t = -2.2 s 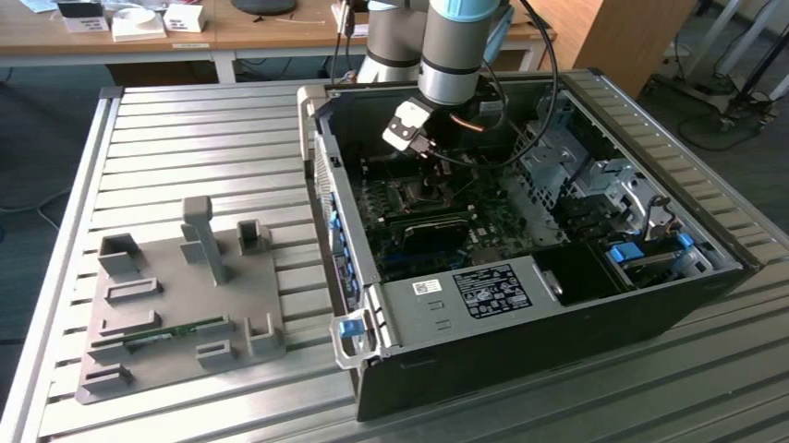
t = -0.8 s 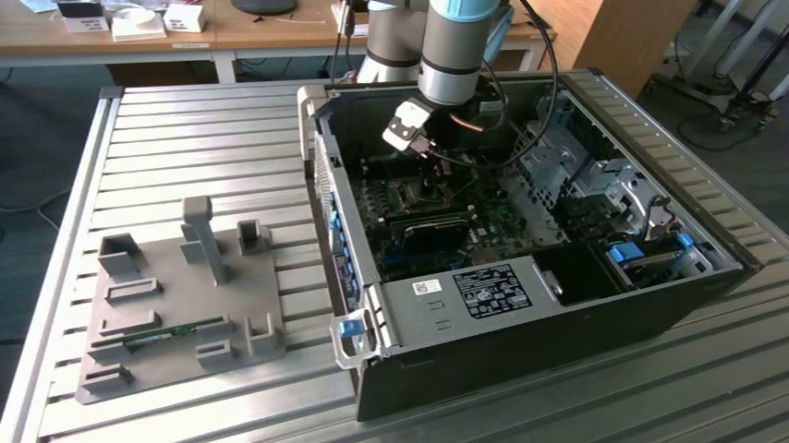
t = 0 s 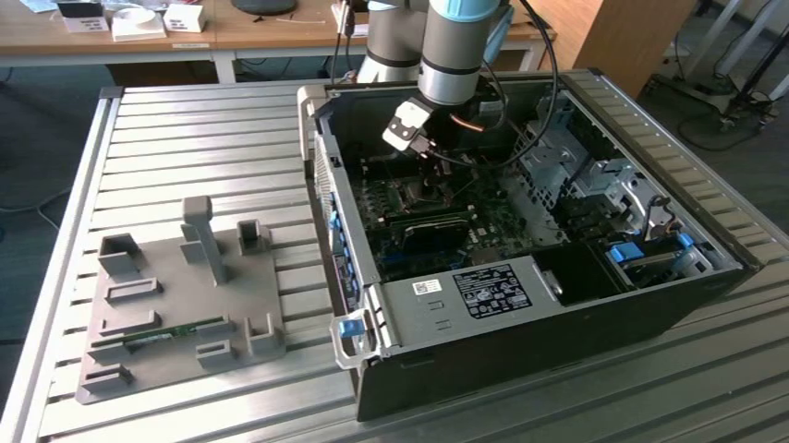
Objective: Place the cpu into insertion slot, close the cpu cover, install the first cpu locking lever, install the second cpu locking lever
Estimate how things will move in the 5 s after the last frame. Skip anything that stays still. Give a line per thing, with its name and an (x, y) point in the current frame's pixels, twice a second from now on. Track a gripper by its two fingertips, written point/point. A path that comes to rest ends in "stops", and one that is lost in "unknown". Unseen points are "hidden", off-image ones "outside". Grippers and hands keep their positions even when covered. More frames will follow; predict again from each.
gripper: (427, 191)/(427, 191) (427, 191)/(427, 191) (428, 189)/(428, 189) (428, 187)/(428, 186) (429, 183)/(429, 182) (431, 177)/(431, 177) stops

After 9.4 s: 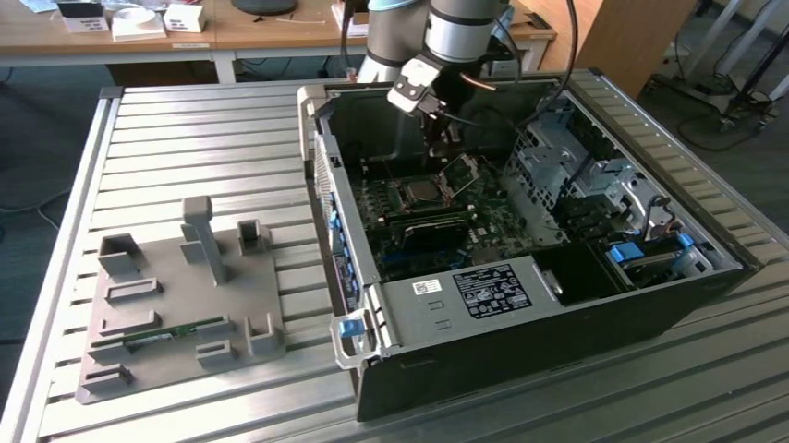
gripper: (433, 165)/(433, 165) (434, 162)/(434, 162) (434, 162)/(434, 162) (434, 162)/(434, 162) (437, 161)/(437, 161) (443, 161)/(442, 160) (450, 159)/(450, 159) (458, 158)/(458, 158) (467, 157)/(467, 157) (477, 155)/(477, 155) (484, 155)/(484, 154)

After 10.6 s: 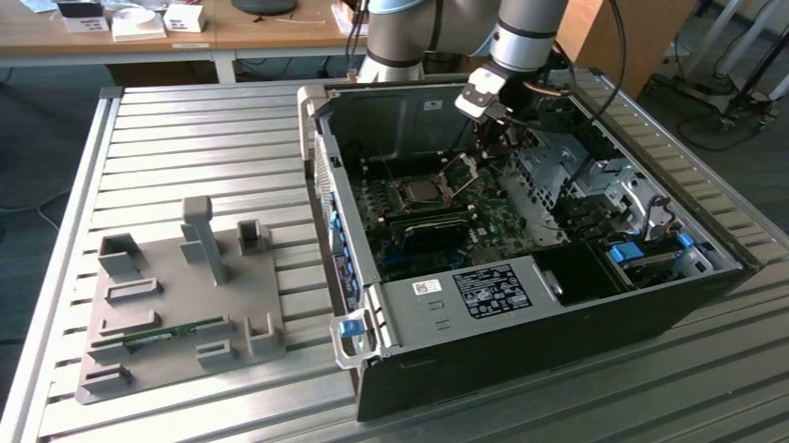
gripper: (483, 164)/(483, 164) (481, 164)/(481, 164) (479, 165)/(479, 165) (474, 165)/(474, 165) (468, 166)/(468, 166) stops

